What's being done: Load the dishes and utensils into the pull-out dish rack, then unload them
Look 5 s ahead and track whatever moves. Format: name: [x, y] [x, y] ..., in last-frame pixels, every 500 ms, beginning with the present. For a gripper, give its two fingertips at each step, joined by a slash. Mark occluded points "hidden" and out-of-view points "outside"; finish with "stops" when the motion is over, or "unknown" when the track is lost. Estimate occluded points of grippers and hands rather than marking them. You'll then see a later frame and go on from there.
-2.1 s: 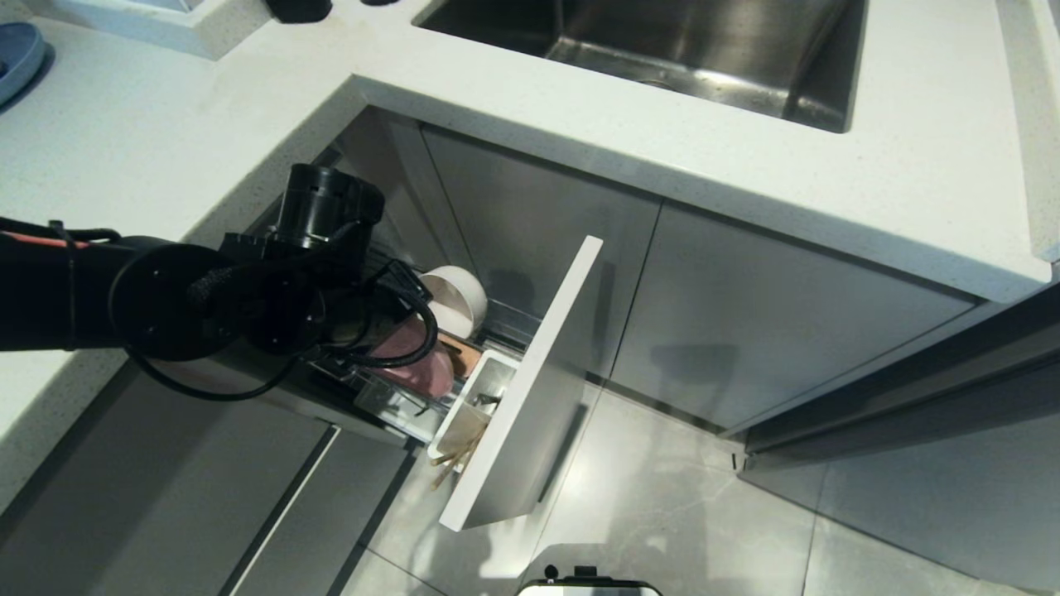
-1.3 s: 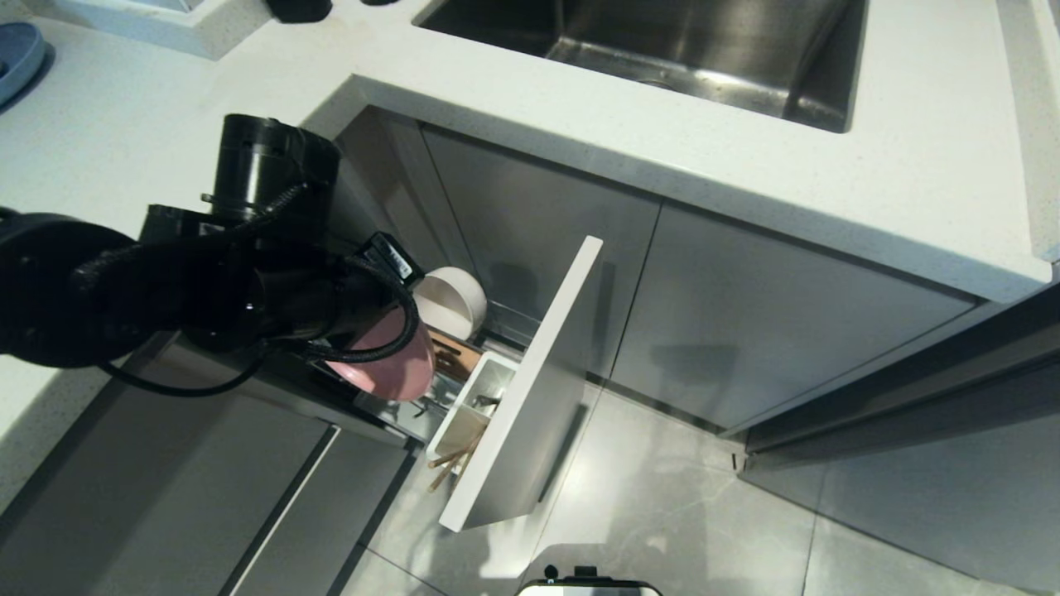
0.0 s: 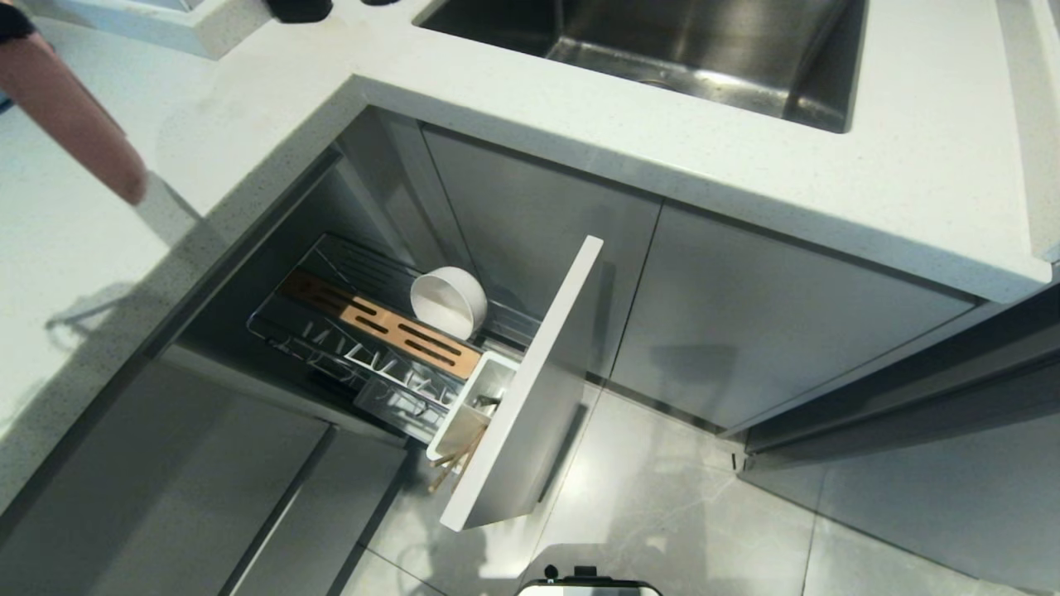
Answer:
pink plate: [56, 103] hidden hidden hidden hidden hidden [2, 258] stops
robot's left gripper: outside outside outside outside outside outside outside outside outside/[21, 274] outside/[4, 88] outside

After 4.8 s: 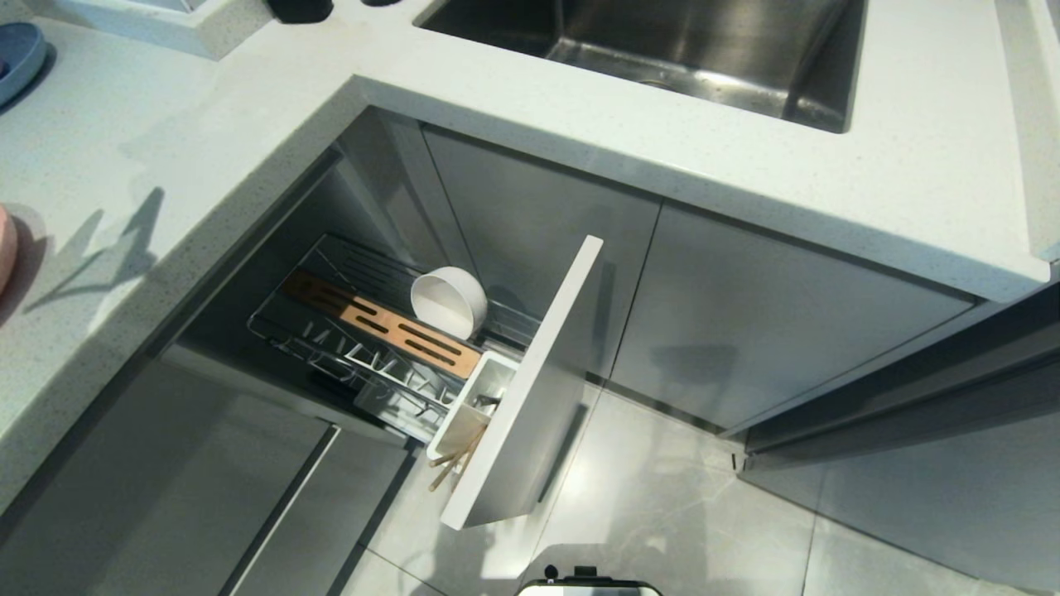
robot's left gripper: outside [106, 14]/[107, 12] [326, 248]/[327, 247] [382, 344]/[383, 343] [411, 361]/[412, 361] [416, 355]/[451, 333] [420, 339]/[469, 307] [429, 323]/[481, 290] [437, 311]/[489, 278] [444, 309]/[486, 282] [464, 293]/[466, 292]

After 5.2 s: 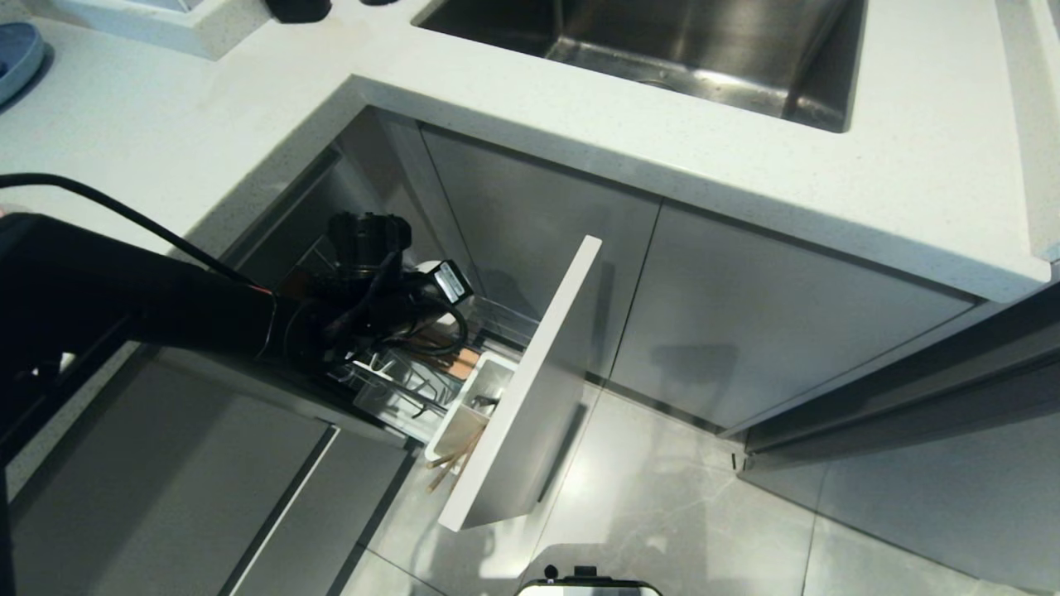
white bowl: [434, 295] [389, 240] [345, 185] [275, 120] hidden hidden hidden hidden hidden hidden hidden
robot's left gripper: [463, 290]/[464, 289] [453, 268]/[454, 267] [440, 227]/[440, 227] [329, 95]/[330, 94] outside outside outside outside outside outside outside

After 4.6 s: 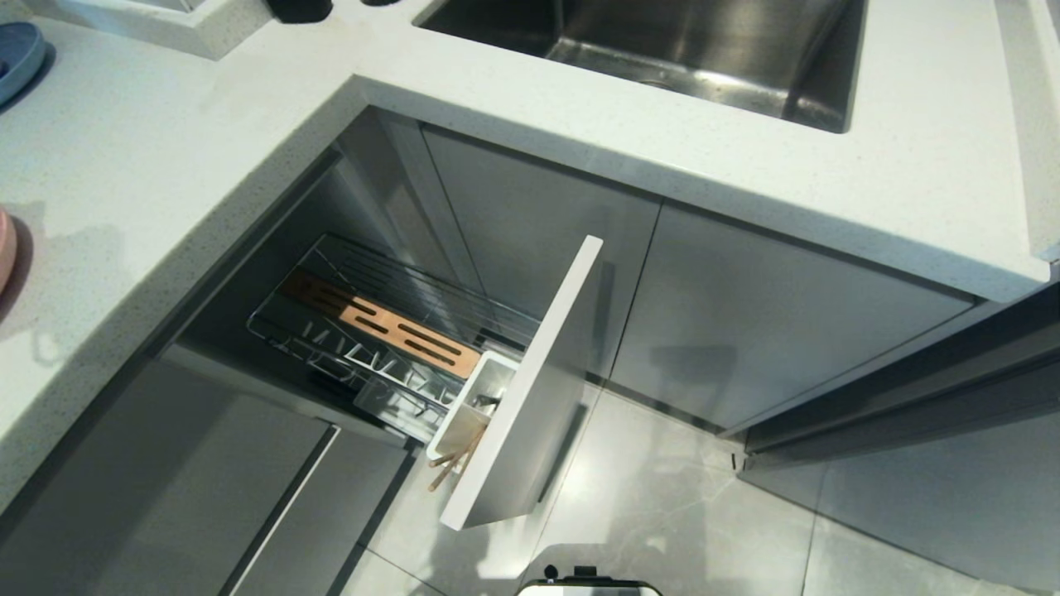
robot's left gripper: outside outside outside outside outside outside outside [349, 278]/[351, 277] [384, 398]/[385, 398] [380, 455]/[400, 454] [359, 483]/[429, 482]

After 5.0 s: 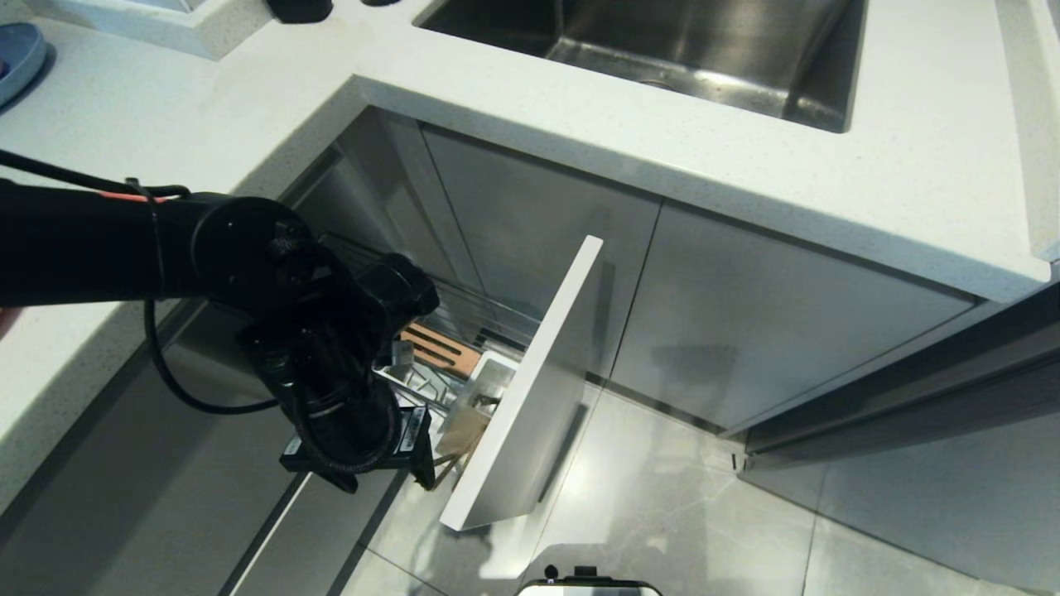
wooden chopsticks: [459, 454] [459, 454] [459, 454] [459, 454] [459, 454] [456, 452] [457, 453] [454, 454] [439, 457] [423, 457] [402, 452]
robot's left gripper: [359, 483]/[429, 482] [361, 497]/[445, 495] [362, 504]/[449, 500] [359, 499]/[447, 494] [373, 505]/[459, 498] [388, 504]/[446, 499] [452, 494]/[459, 492] [438, 503]/[445, 502] [411, 499]/[418, 498] [396, 513]/[404, 512] [368, 517]/[377, 516]

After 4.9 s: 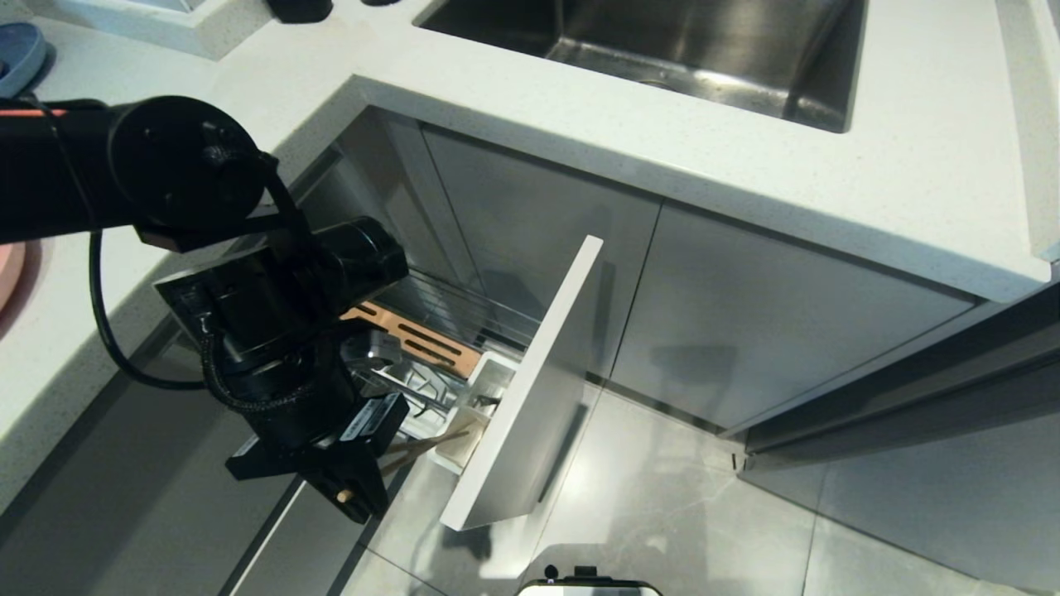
wooden chopsticks: [406, 454] [376, 441] [301, 398] [162, 278] [52, 132] hidden hidden hidden hidden [3, 195] hidden
robot's left gripper: [371, 516]/[380, 515] [337, 524]/[347, 523] [242, 516]/[250, 517] [67, 437]/[74, 437] outside outside outside outside outside outside outside

